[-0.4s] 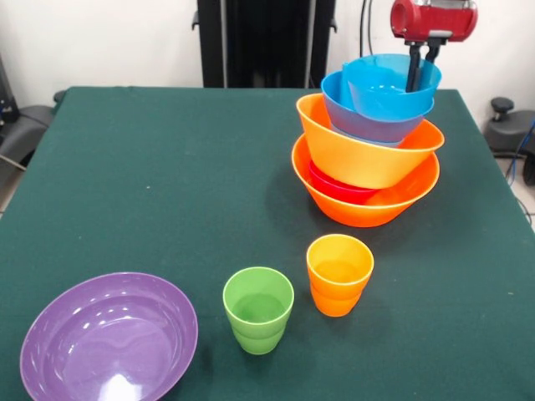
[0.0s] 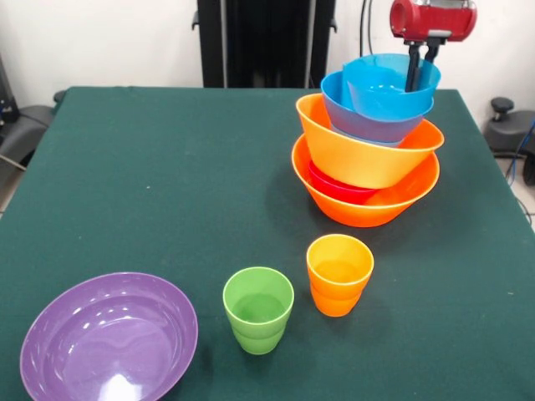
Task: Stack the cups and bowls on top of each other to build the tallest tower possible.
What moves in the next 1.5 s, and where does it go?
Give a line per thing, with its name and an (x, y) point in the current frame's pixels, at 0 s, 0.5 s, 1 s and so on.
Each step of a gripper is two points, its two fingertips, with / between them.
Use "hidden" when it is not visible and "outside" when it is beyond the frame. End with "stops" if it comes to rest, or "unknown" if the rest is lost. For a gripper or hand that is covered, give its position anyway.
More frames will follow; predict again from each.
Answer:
translucent blue bowl: (390, 91) (381, 85) (373, 71) (372, 66)
red robot gripper: (409, 92)/(418, 88) (403, 86)/(412, 83) (394, 74)/(404, 71) (392, 68)/(402, 65)

